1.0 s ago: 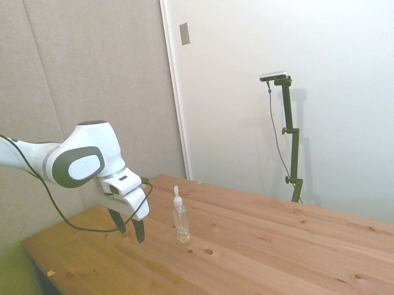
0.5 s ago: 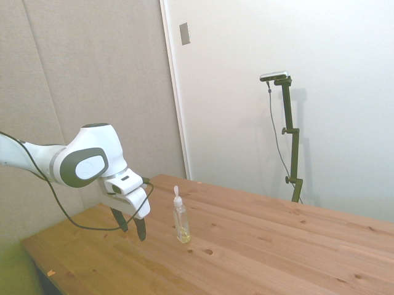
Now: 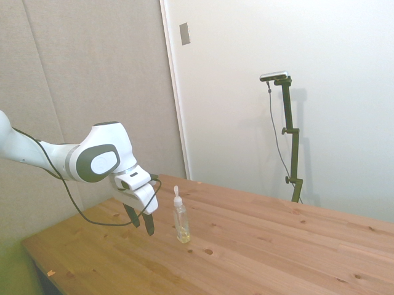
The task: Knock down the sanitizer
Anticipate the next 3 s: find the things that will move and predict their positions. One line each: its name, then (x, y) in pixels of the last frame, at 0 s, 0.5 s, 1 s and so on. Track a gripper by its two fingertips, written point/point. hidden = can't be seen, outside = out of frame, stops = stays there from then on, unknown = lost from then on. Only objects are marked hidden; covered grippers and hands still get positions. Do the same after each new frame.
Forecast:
clear sanitizer pump bottle: (181, 219) (181, 219) (190, 220) (199, 222) (205, 223) (208, 223) (209, 223)
gripper: (152, 231)/(139, 223) (156, 228)/(148, 224) (164, 225)/(163, 224) (176, 221)/(175, 220) (197, 211)/(197, 211) (212, 207)/(212, 207) (213, 206)/(211, 205)

